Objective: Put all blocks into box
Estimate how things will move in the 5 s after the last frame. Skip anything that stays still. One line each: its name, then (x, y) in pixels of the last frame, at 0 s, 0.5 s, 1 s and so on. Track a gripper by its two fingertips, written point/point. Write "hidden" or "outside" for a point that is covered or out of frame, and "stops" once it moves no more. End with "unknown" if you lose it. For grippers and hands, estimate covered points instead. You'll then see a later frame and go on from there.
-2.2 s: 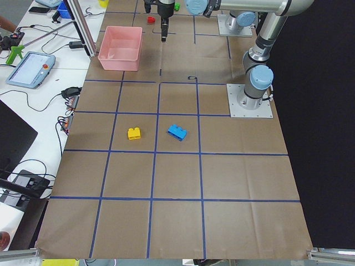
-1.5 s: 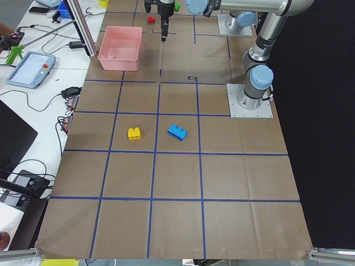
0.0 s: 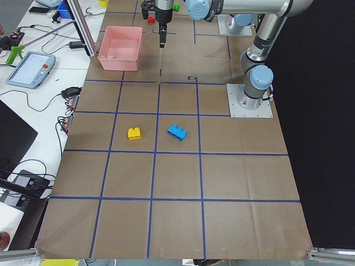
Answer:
left gripper: (162, 48)/(163, 44) (164, 68)/(166, 63) (166, 88)/(170, 83) (168, 108)/(174, 103) (168, 117)/(173, 111) (168, 126)/(173, 119) (168, 134)/(173, 128) (167, 138)/(173, 130) stops

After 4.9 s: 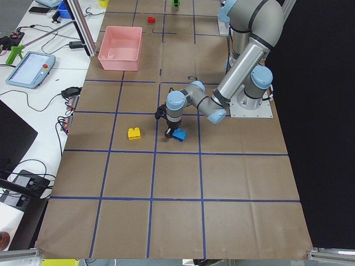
blue block: (177, 134) (176, 134) (166, 124) (156, 115) (143, 97) (130, 78) (123, 64) (118, 53) (116, 45) (119, 44) (119, 49)
green block: (176, 3) hidden hidden hidden hidden (130, 45) stops
left gripper: (169, 137)/(171, 132) (168, 136)/(171, 131) (156, 127)/(159, 122) (144, 117)/(148, 112) (133, 100)/(135, 95) (121, 82)/(123, 78) (115, 69)/(116, 65) (112, 58)/(112, 54) (110, 50)/(111, 46) (114, 49)/(115, 45) (107, 55)/(107, 50)
right gripper: (176, 4)/(176, 2) outside outside outside outside (127, 17)/(128, 14) outside outside outside (148, 6)/(149, 3) (148, 14)/(149, 11)

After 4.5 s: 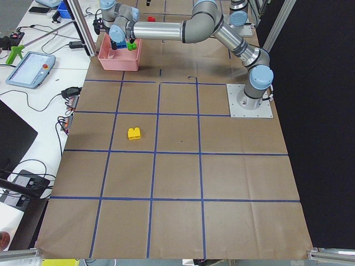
blue block: (119, 44) (119, 50) (119, 54) (119, 54) (119, 54) (119, 54) (119, 54) (119, 54) (119, 54) (119, 54) hidden
yellow block: (134, 134) (134, 134) (134, 134) (134, 134) (134, 134) (134, 134) (134, 134) (134, 134) (135, 134) (132, 129) (123, 112)
red block: (151, 20) (151, 20) (151, 20) (150, 18) (150, 17) (147, 11) (142, 3) (137, 9) (132, 23) (129, 33) hidden
left gripper: (114, 49)/(115, 45) (106, 55)/(107, 50) (102, 68)/(103, 62) (106, 95)/(107, 89) (111, 122)/(112, 115) (117, 135)/(118, 128) (125, 140)/(126, 132) (129, 141)/(129, 133) (130, 141)/(130, 133) (128, 135)/(128, 128) (118, 117)/(118, 111)
right gripper: (148, 6)/(149, 3) (148, 15)/(149, 11) (149, 21)/(150, 17) (150, 19)/(150, 16) (151, 18)/(151, 15) outside outside outside outside (129, 32)/(130, 29) (134, 25)/(135, 22)

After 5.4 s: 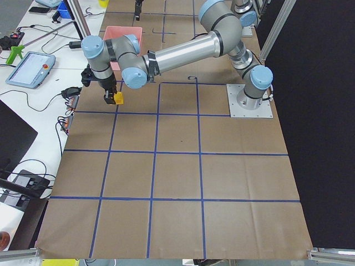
yellow block: (116, 99) (116, 75) (115, 51) (116, 47) (119, 55) (120, 56) (122, 58) stops
left gripper: (110, 104)/(110, 98) (111, 80)/(111, 75) (112, 56)/(111, 51) (114, 49)/(112, 44) (116, 51)/(114, 45) (129, 49)/(129, 44) (143, 47)/(144, 43) (157, 46)/(158, 41) stops

